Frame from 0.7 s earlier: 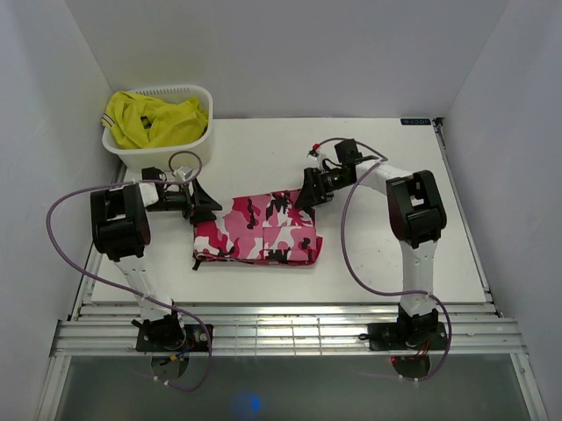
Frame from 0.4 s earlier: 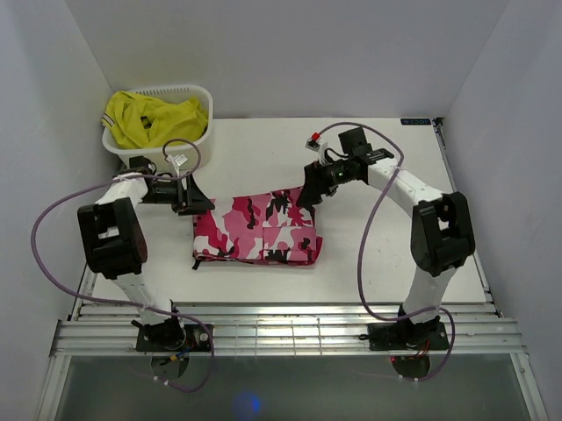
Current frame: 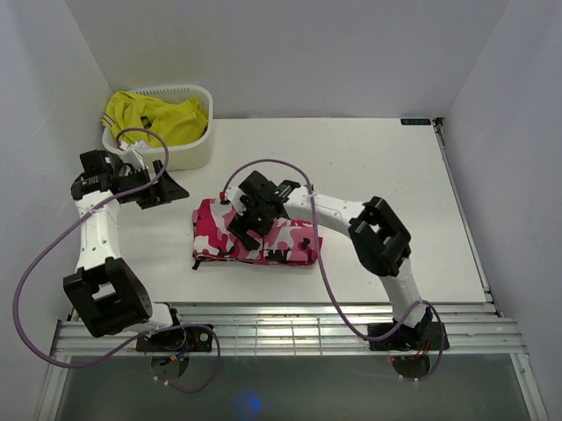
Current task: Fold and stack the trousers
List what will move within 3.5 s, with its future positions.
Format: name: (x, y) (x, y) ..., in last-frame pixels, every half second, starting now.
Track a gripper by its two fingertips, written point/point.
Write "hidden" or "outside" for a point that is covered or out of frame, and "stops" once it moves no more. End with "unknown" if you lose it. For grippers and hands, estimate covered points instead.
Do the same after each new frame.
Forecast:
pink camouflage trousers: (257, 229) (335, 213) (365, 209) (369, 209) (375, 185) (392, 154) (400, 145) (400, 145)
robot's left gripper: (171, 199)/(188, 193) (169, 204)/(187, 197) (170, 204)/(188, 198) (171, 207)/(188, 201) (167, 212)/(186, 206) (168, 218)/(188, 211) (168, 218)/(188, 211) (150, 188)/(173, 187)
robot's right gripper: (248, 247)/(260, 226) (329, 229)/(344, 210) (371, 189)/(389, 171) (365, 225)/(392, 227) (374, 199)/(400, 201) (395, 168)/(420, 166) (401, 163)/(424, 160) (427, 128)/(459, 119)

